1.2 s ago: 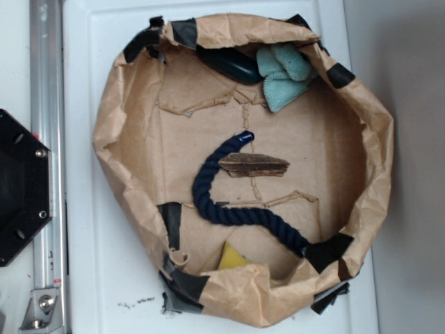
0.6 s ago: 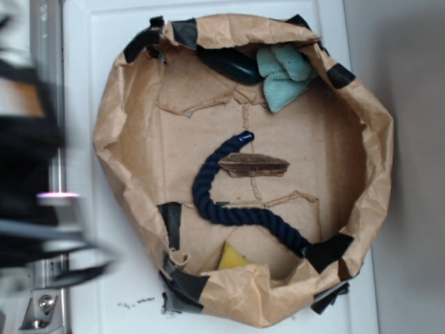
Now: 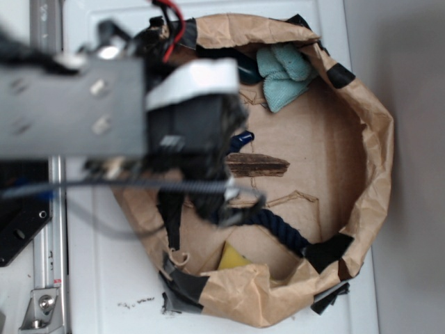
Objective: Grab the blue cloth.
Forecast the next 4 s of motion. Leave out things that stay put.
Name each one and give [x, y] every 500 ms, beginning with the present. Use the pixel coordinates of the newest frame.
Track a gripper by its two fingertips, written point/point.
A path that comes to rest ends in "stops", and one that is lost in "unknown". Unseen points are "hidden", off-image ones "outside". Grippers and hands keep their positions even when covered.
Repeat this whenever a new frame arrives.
light blue cloth: [284, 75] hidden [284, 75] hidden hidden hidden hidden hidden [280, 170]
black robot gripper: [198, 115]/[200, 186] [251, 95]/[247, 162] [263, 96]/[268, 160] [259, 81]/[270, 143] [258, 61]/[267, 121] [271, 62]/[277, 113] [271, 73]/[275, 104] [270, 107]/[270, 121] [256, 174]/[254, 189]

